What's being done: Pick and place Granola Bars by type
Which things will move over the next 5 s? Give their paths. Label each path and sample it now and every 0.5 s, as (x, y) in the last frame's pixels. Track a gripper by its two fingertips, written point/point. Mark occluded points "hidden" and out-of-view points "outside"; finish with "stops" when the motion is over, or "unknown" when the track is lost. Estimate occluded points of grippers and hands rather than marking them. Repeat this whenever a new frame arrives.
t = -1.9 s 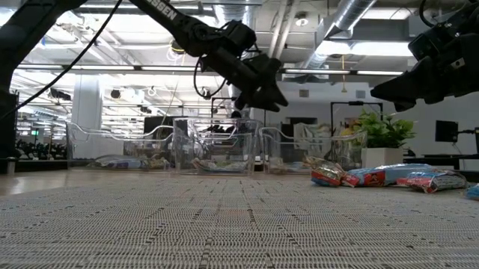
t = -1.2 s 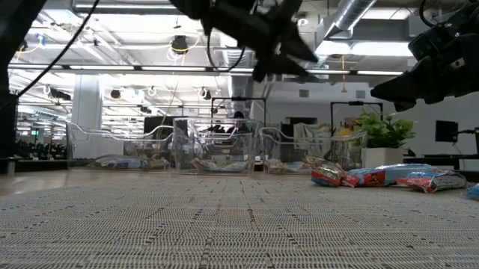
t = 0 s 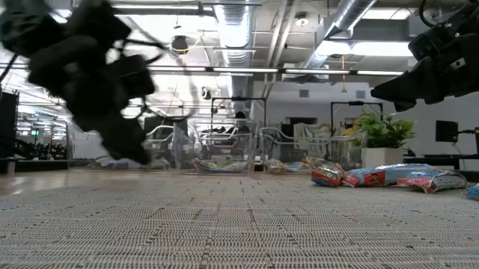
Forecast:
robot's left gripper: (150, 161)/(140, 147) (104, 152)/(88, 141) (121, 115)/(105, 108) (132, 79)/(121, 72) (127, 62)/(117, 53) (127, 66)/(117, 58) stops
robot's right gripper: (374, 92)/(372, 94) (374, 92)/(372, 94) (374, 92)/(372, 94) (374, 92)/(372, 94) (374, 92)/(372, 94) (374, 92)/(372, 94) (374, 92)/(372, 94) (372, 67)/(372, 73) (383, 89)/(378, 95) (395, 125)/(373, 126) (394, 167)/(374, 164)

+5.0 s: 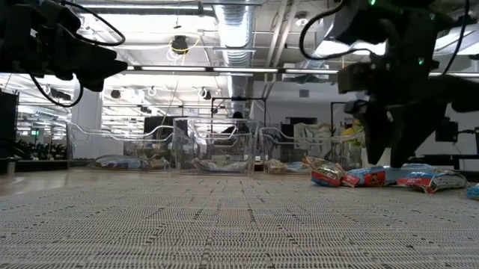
blue and red granola bar: (386, 175) (385, 176) (332, 94) (289, 51) (262, 63) (234, 76) (225, 105) (219, 133) (214, 160) (213, 166) (213, 166)
robot's right gripper: (394, 167)/(374, 164) (391, 186)/(378, 182) (351, 132)/(351, 132) (273, 11)/(274, 13) (260, 26)/(260, 27) (223, 67)/(224, 68) (220, 106)/(221, 106) (223, 103)/(227, 103) (278, 53)/(268, 57) (349, 19)/(327, 24) (348, 94)/(325, 94)

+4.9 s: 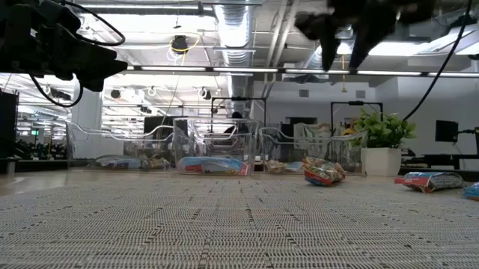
blue and red granola bar: (325, 174) (322, 175) (320, 175) (308, 152) (273, 80) (246, 35) (229, 68) (219, 112) (214, 149) (215, 162) (215, 162)
robot's right gripper: (349, 72)/(326, 73) (342, 160)/(320, 156) (329, 181)/(311, 176) (314, 169)/(311, 168) (253, 53)/(253, 54) (248, 8)/(248, 9) (222, 55)/(222, 56) (212, 107)/(213, 107) (218, 115)/(218, 114) (228, 64)/(229, 69) outside

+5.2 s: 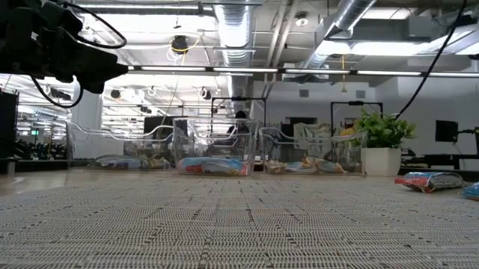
blue and yellow granola bar: (473, 192) (473, 192) (474, 192) (475, 193) (460, 182) (387, 128) (313, 73) (258, 39) (278, 75) (300, 100) (321, 126)
blue and red granola bar: (430, 181) (430, 181) (431, 181) (431, 181) (430, 181) (425, 181) (420, 180) (415, 180) stops
robot's right gripper: outside outside outside outside outside outside (318, 25)/(314, 28) (253, 45)/(254, 47) (280, 83)/(282, 83) (301, 109)/(303, 108) (323, 123)/(326, 122)

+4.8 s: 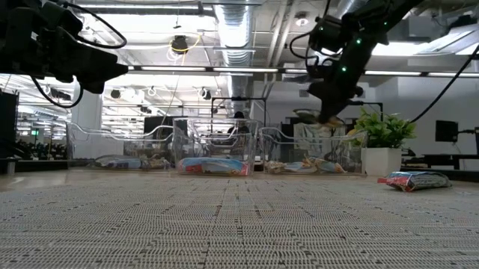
blue and yellow granola bar: (319, 119) (324, 138) (329, 157) (331, 164) stops
blue and red granola bar: (415, 180) (415, 180) (415, 180) (415, 180) (415, 180) (415, 180) (411, 180) (408, 180) (389, 151) (352, 97) (275, 12)
robot's right gripper: (322, 122)/(323, 122) (323, 124)/(328, 121) (279, 65)/(285, 71) (277, 24)/(274, 39) outside/(361, 29) (433, 98)/(402, 104) (449, 159)/(413, 157) (427, 191)/(397, 184) (411, 182)/(406, 181) (345, 91)/(341, 92) outside

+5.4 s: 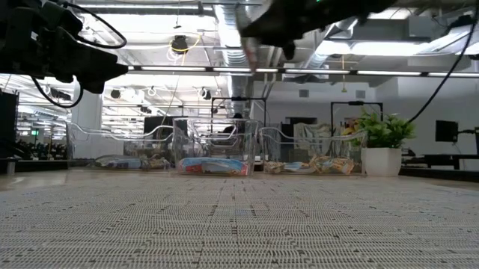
blue and red granola bar: (246, 37) (228, 81) (215, 128) (214, 161) stops
robot's right gripper: (243, 37)/(244, 39) (212, 94)/(214, 95) (214, 110)/(216, 110) (220, 112)/(224, 113) (223, 76)/(228, 82) (289, 70)/(290, 80) (346, 78)/(340, 92) (362, 92)/(354, 102) (359, 124)/(357, 129) stops

